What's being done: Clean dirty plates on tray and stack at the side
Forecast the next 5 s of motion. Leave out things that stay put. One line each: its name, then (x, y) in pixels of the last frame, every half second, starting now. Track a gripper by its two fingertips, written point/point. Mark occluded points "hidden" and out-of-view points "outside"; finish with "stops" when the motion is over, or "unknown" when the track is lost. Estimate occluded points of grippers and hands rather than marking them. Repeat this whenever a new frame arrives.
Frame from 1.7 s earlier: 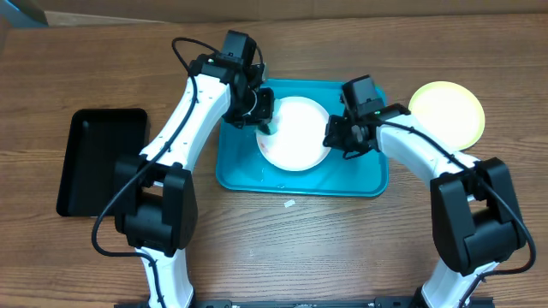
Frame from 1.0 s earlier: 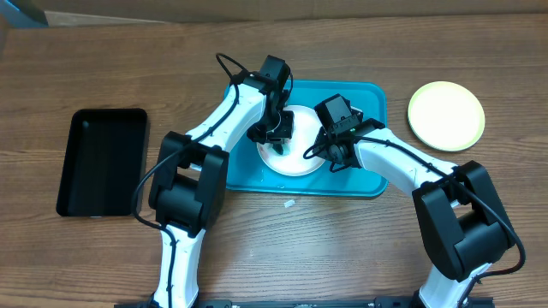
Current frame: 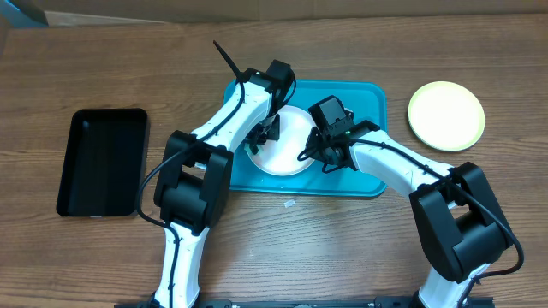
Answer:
white plate: (283, 140) (287, 140) (290, 140) (291, 139) (288, 142) (295, 133) (331, 97) (363, 64) (355, 63) (369, 64) (425, 80)
green sponge: (253, 146) (267, 139) (281, 132) (272, 142) hidden (241, 122) (246, 135) (253, 148) stops
robot's left gripper: (250, 140)/(250, 140) (241, 117)/(241, 117) (285, 120)/(285, 120) (276, 138)/(276, 138) (244, 133)/(244, 133) (235, 113)/(235, 113) (240, 139)/(240, 139) (255, 141)/(255, 141) stops
robot's right gripper: (321, 150)/(321, 150) (330, 149)/(330, 149) (330, 149)/(330, 149) (330, 149)/(330, 149) (321, 150)/(321, 150) (334, 140)/(334, 140) (383, 76)/(383, 76) (383, 64)/(383, 64) (384, 62)/(385, 62) (408, 69)/(408, 69) (497, 99)/(497, 99)

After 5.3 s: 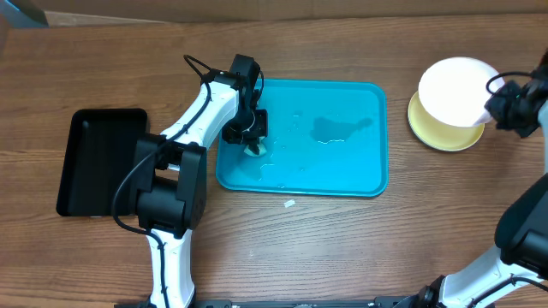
white plate: (460, 92) (450, 111) (446, 115) stops
green sponge: (255, 149) (255, 149) (237, 131) (194, 132) (142, 152) (116, 157) stops
robot's left gripper: (256, 142)/(257, 141) (257, 140)/(257, 140) (249, 125)/(249, 125) (161, 113)/(161, 113) (125, 152)/(126, 152) (109, 154)/(109, 154) (113, 158)/(116, 155) (107, 166)/(122, 152) (83, 124)/(84, 124) (116, 159)/(116, 159) (118, 161)/(118, 161)
robot's right gripper: (495, 116)/(495, 116) (462, 114)/(483, 137) (402, 99)/(421, 115) (321, 116)/(354, 122) (289, 135)/(326, 135) (291, 133)/(329, 133) (292, 133)/(329, 133) stops

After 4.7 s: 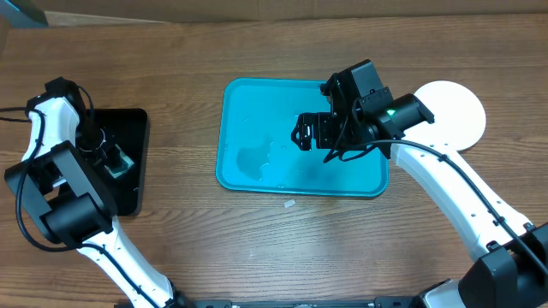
robot's left gripper: (119, 162)/(119, 162) (108, 149)/(108, 149) (115, 162)/(115, 162) (108, 156)/(108, 156) (72, 139)/(104, 105) stops
robot's right gripper: (294, 138)/(331, 138) (293, 136)/(331, 136) (293, 136)/(331, 136) (293, 135)/(330, 135) (317, 149)/(360, 148) (345, 170)/(392, 169) (346, 173)/(394, 172) (365, 161)/(413, 165) (408, 160)/(450, 172) (413, 167)/(452, 175) (415, 170)/(453, 172)

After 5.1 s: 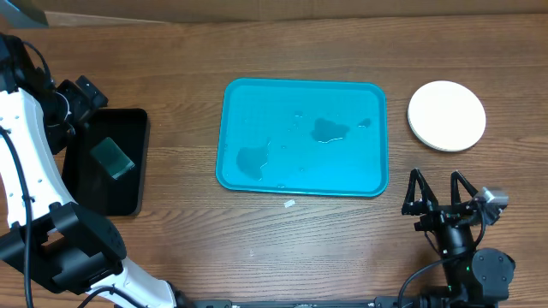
robot's left gripper: (74, 139)/(106, 106) (74, 139)/(106, 106) (74, 139)/(106, 106) (74, 139)/(106, 106) (74, 139)/(106, 106) (74, 139)/(106, 106) (74, 139)/(106, 106) (74, 140)/(106, 106) (103, 149)/(137, 120) (160, 148)/(201, 141) (165, 179)/(206, 176)
robot's right gripper: (415, 170)/(453, 172) (415, 167)/(453, 168) (416, 165)/(457, 163) (425, 166)/(469, 159) (403, 173)/(447, 171) stops

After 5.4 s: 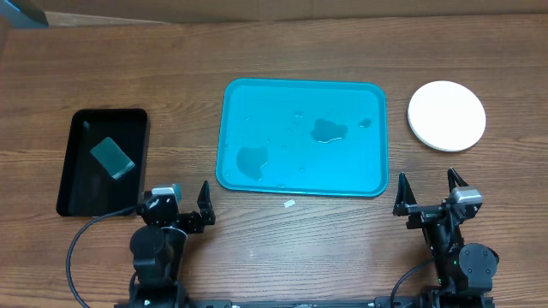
robot's left gripper: (163, 187)/(205, 184) (150, 183)/(194, 180) (148, 182)/(194, 180) (147, 182)/(193, 181) (151, 182)/(197, 181) stops

